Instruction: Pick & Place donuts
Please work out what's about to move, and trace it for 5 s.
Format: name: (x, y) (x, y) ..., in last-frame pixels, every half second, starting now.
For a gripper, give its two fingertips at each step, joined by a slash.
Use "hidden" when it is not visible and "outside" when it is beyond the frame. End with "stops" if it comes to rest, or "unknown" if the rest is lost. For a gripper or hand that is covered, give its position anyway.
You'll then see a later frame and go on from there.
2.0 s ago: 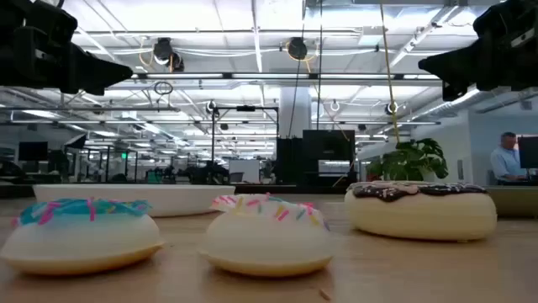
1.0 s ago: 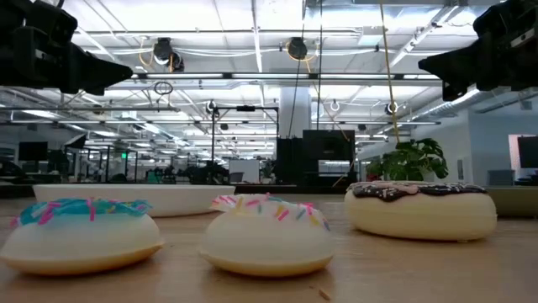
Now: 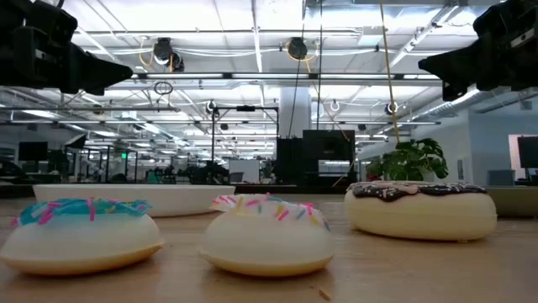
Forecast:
robot's left gripper: (133, 71)/(131, 70) (133, 71)/(131, 70) (133, 71)/(131, 70) (133, 71)/(131, 70) (133, 71)/(131, 70) (133, 71)/(131, 70) (133, 71)/(131, 70) (133, 69)/(131, 68) (134, 46)/(133, 45) stops
robot's right gripper: (423, 75)/(423, 75) (423, 75)/(423, 75) (423, 75)/(423, 75) (423, 75)/(423, 75) (423, 75)/(423, 75) (423, 75)/(423, 75) (423, 75)/(423, 75) (423, 72)/(423, 72) (432, 18)/(432, 18) outside outside

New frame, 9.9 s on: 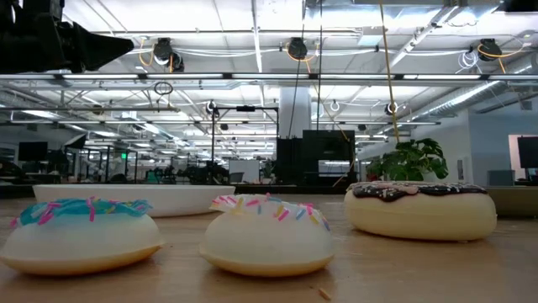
pink frosted donut: hidden hidden hidden (427, 58) (432, 109) (437, 159) (442, 190) stops
robot's right gripper: outside outside outside (431, 66)/(431, 67) (424, 134)/(424, 135) (444, 191)/(444, 191) (438, 193)/(437, 193) (437, 175)/(432, 173) (424, 111)/(422, 113) (494, 125)/(493, 125) (493, 98)/(493, 98)

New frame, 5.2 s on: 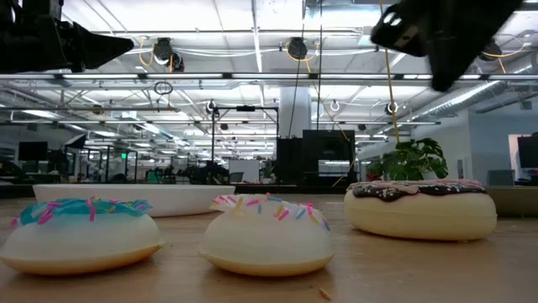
chocolate frosted donut: (420, 210) (420, 210) (420, 210) (420, 210) (421, 211) (422, 211) (422, 211) (411, 132) (414, 32) (417, 8) (439, 37)
robot's right gripper: (441, 86)/(441, 86) (327, 28)/(327, 28) (336, 62)/(323, 74) (371, 112)/(338, 120) (389, 175)/(353, 173) (401, 213)/(363, 206) (407, 236)/(372, 225) (389, 147)/(387, 147) (392, 33)/(390, 35) (399, 20)/(397, 22) (428, 49)/(427, 50)

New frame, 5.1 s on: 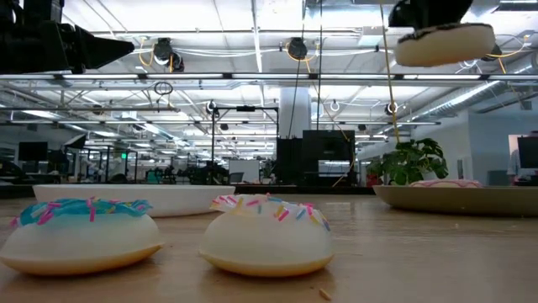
chocolate frosted donut: (445, 45) (502, 124) (522, 160) (524, 167) (527, 175) (530, 183) (506, 162) (516, 162) (510, 163) (520, 165) (515, 170)
robot's right gripper: (434, 60)/(433, 61) (491, 131)/(490, 131) (511, 166)/(510, 166) (526, 176)/(525, 176) (521, 190)/(519, 190) (522, 189)/(511, 186) (499, 162)/(490, 165) (496, 168)/(477, 167) (499, 167)/(475, 172) (478, 173)/(462, 170) (514, 154)/(500, 166)

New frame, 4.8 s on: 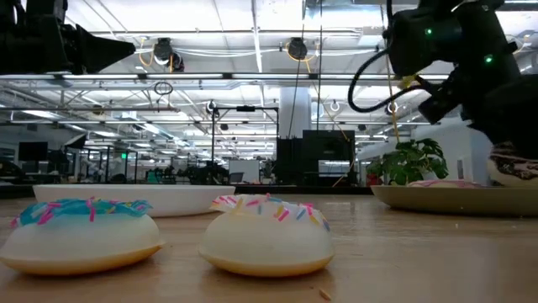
chocolate frosted donut: (530, 167) (499, 173) (492, 177) (491, 179) (489, 179) (486, 180) (493, 170) (506, 154) (505, 170) (504, 183) (504, 183)
olive green plate: (476, 200) (475, 200) (475, 200) (475, 200) (472, 200) (470, 200) (469, 199) (468, 199) (464, 199) stops
robot's right gripper: (524, 168)/(508, 162) (514, 157)/(497, 167) (501, 136)/(486, 135) (485, 156)/(462, 151) (478, 169)/(451, 159) (479, 183)/(456, 171) (483, 177)/(478, 175) (508, 159)/(504, 159) (493, 175)/(485, 174) (487, 176)/(467, 171) (469, 119)/(454, 119)

